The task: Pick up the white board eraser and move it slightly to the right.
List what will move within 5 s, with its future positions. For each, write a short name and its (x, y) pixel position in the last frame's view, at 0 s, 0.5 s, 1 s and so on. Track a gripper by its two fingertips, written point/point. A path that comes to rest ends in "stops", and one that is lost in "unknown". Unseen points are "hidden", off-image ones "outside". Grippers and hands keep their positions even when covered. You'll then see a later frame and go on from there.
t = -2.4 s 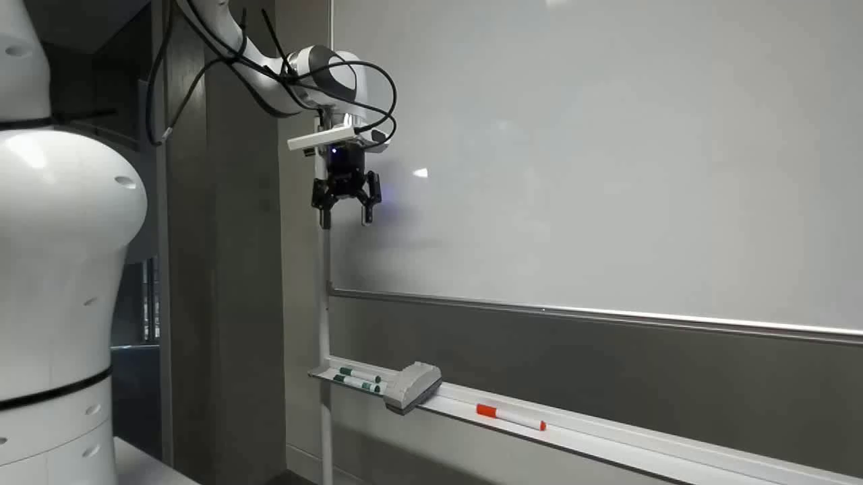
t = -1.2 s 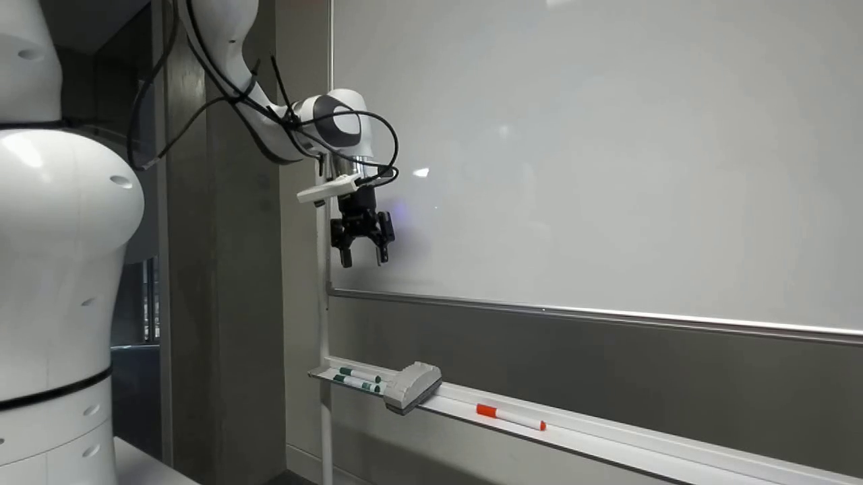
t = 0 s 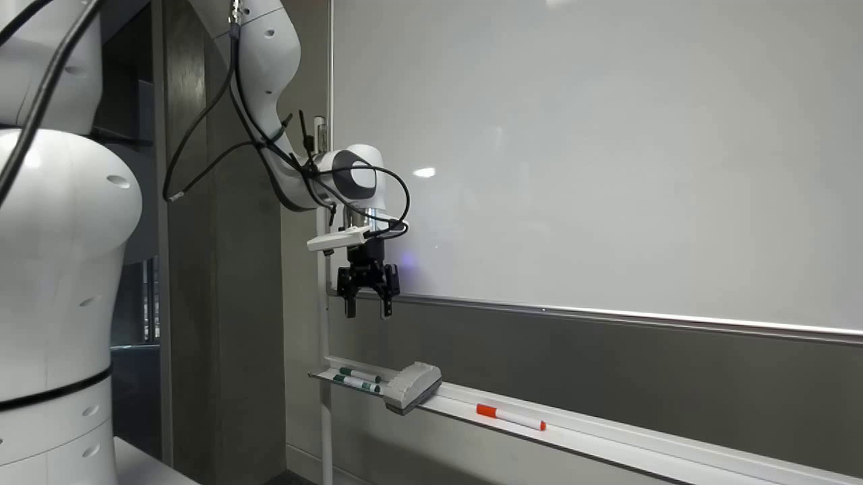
gripper: (386, 320)/(353, 319) (389, 360)/(356, 356) (395, 378)/(363, 373) (395, 382)/(363, 377) (400, 396)/(367, 391) (407, 401)/(374, 395) (408, 401)/(375, 395) (406, 401)/(374, 395) (402, 399)/(369, 393) (397, 391)/(364, 386) (397, 371)/(364, 367)

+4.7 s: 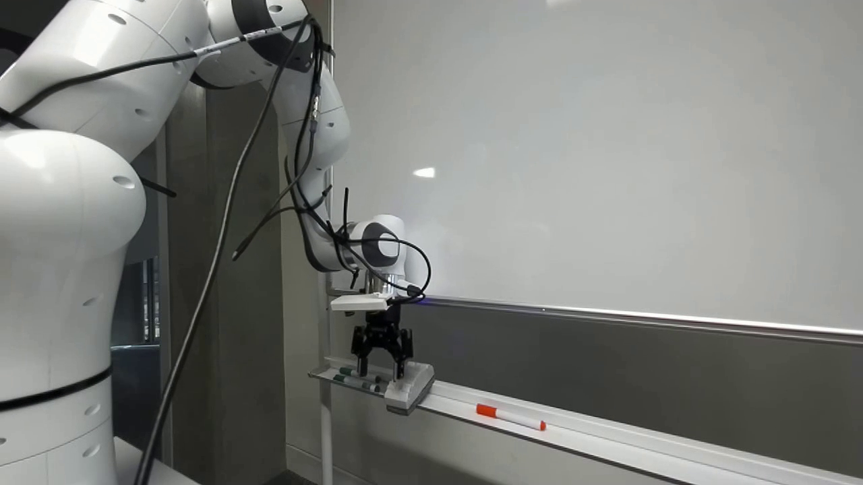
gripper: (397, 382)/(364, 378) (396, 365)/(363, 361) (394, 367)/(361, 362) (394, 367)/(361, 362) (394, 367)/(361, 362) (398, 366)/(365, 362) (413, 373)/(381, 368) (419, 381)/(387, 375) (419, 385)/(387, 379) (418, 393)/(387, 387) (413, 397)/(392, 393)

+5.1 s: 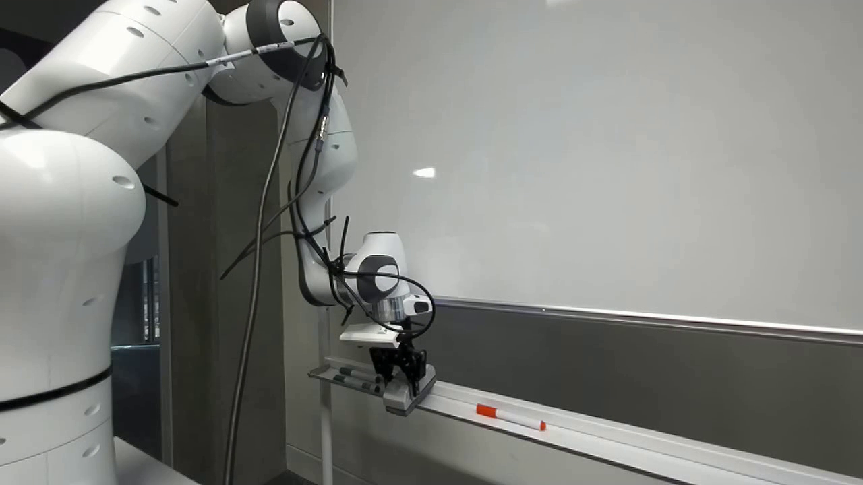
grey whiteboard eraser: (410, 389) (417, 374) (438, 361) (463, 363) (490, 373) (514, 385) (529, 395) (539, 402) (549, 408) stops
gripper: (413, 397)/(392, 393) (421, 383)/(400, 380) (442, 365)/(420, 364) (468, 370)/(445, 368) (493, 382)/(469, 379) (521, 392)/(496, 387) (534, 405)/(507, 399) (546, 405)/(517, 400) (558, 412)/(527, 408) (571, 420)/(538, 416) (568, 415)/(536, 412)

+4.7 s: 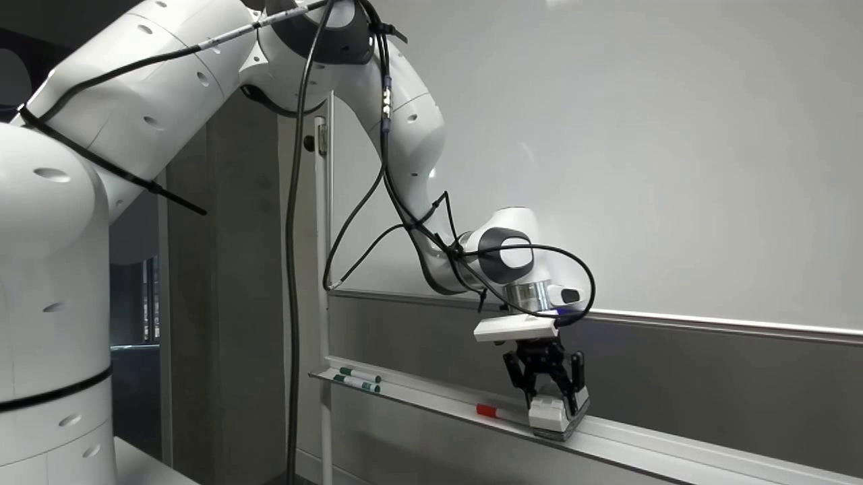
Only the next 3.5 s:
grey whiteboard eraser: (558, 412) (552, 411) (549, 417) (545, 423) stops
gripper: (571, 417)/(538, 414) (565, 416)/(533, 412) (558, 419)/(527, 416) (561, 419)/(520, 413) (563, 417)/(518, 412) (542, 413)/(497, 406) (494, 398)/(450, 389) (438, 347)/(398, 343)

